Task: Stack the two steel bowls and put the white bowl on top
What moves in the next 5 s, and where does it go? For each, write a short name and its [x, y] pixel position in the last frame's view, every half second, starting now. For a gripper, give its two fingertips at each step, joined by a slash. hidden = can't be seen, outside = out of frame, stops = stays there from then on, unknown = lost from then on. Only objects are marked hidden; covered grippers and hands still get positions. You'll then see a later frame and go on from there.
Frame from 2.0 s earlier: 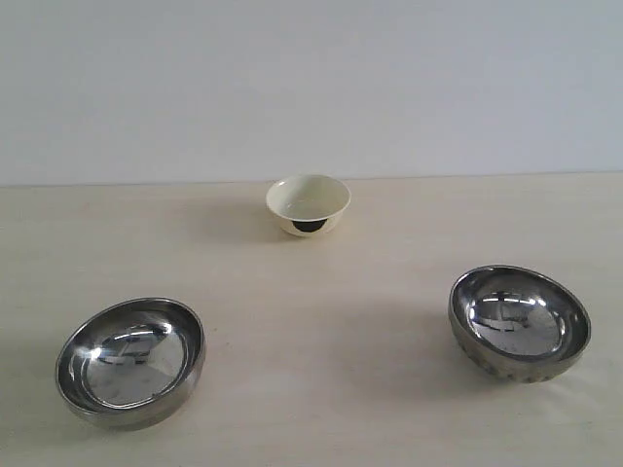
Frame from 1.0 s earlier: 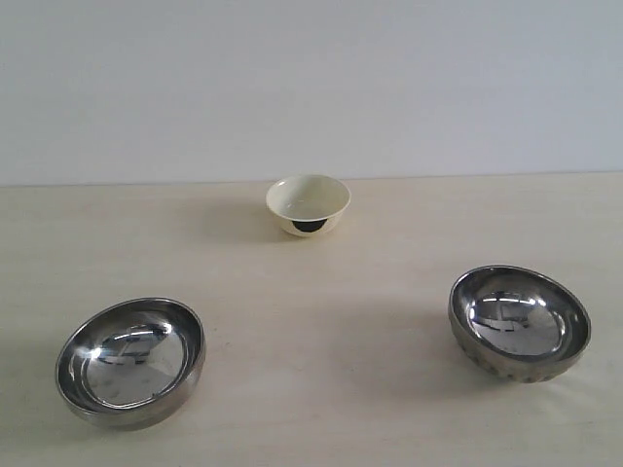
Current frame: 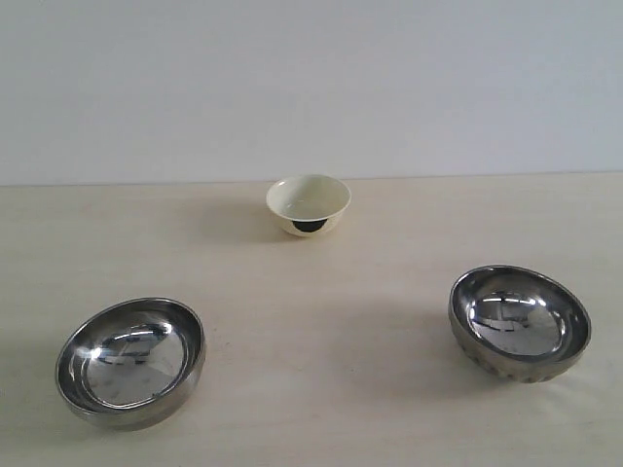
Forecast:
smooth steel bowl: [130, 363] [130, 363] [130, 363] [130, 363] [130, 363] [129, 369] [140, 373] [229, 284] [304, 278] [323, 306] [325, 328]
robot's right gripper: outside [304, 240]/[305, 240] [255, 279]/[260, 277] [206, 324]/[259, 313] [165, 332]/[220, 323] [156, 373]/[196, 365] [193, 364]/[195, 364] [274, 264]/[276, 263] [361, 267]/[363, 266] [366, 301]/[367, 300] [365, 318]/[367, 318]

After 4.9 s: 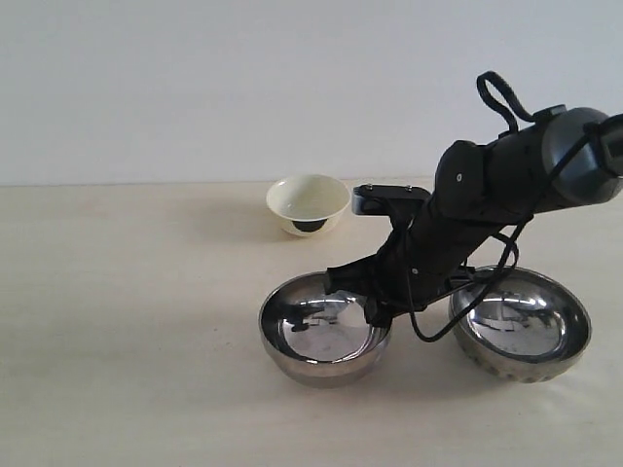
dimpled steel bowl: [519, 323] [519, 323] [519, 323] [519, 323] [519, 323] [519, 323] [519, 323] [525, 323] [495, 283] [421, 230] [325, 253]
robot's right gripper: [366, 319]/[368, 319] [361, 311]/[363, 311] [349, 311]/[374, 311] [396, 246]/[422, 248] [512, 247]/[541, 252] [584, 272]/[616, 278] [561, 324]/[590, 331] [572, 339]/[574, 339] [551, 289]/[552, 290] [453, 226]/[454, 226] [368, 263]/[369, 263]

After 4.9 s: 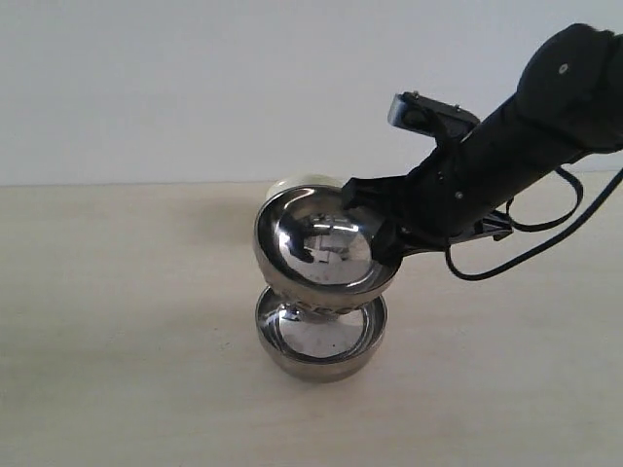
dimpled steel bowl: [327, 249] [319, 269] [313, 287] [318, 298] [321, 304] [321, 312] stops
robot's right gripper: [373, 256]/[374, 256] [379, 277]/[380, 277] [356, 296]/[356, 297] [366, 300]/[366, 300] [367, 301]/[373, 302] [358, 293]/[388, 296] [406, 242]/[437, 246] [370, 196]/[397, 201] [331, 187]/[354, 192] [327, 208]/[348, 213] [337, 212]/[338, 212]

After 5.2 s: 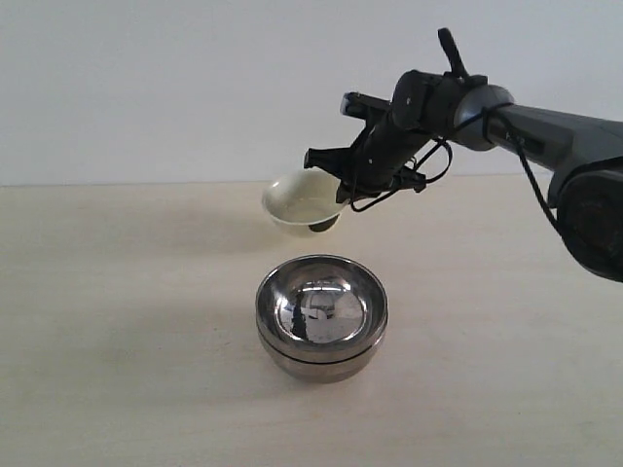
white bowl: [305, 202] [323, 157] [333, 126] [326, 192] [318, 258] [319, 287] [322, 304] stops
robot's right gripper: [338, 200]/[338, 200] [360, 152]/[361, 152] [374, 116]/[374, 116] [396, 206]/[396, 206] [359, 246]/[359, 246] [358, 273]/[359, 273] [335, 266]/[371, 275] [350, 219]/[386, 227] [370, 229]/[370, 229] [424, 286]/[424, 286] [467, 343]/[468, 343]

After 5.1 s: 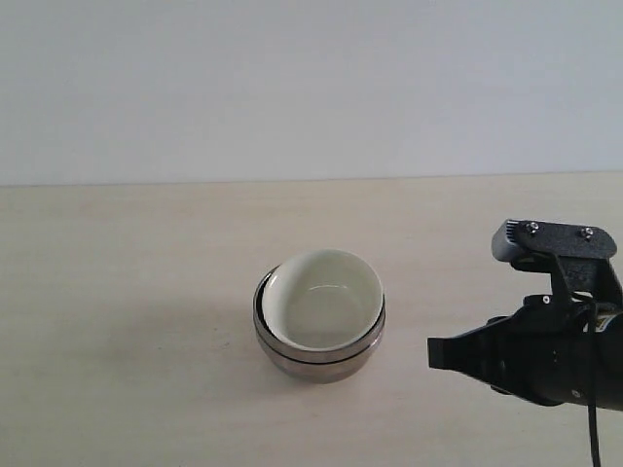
robot's right gripper: [467, 357]/[467, 357] [466, 359]/[467, 359] [467, 340]/[467, 340] outside outside outside outside outside outside outside outside

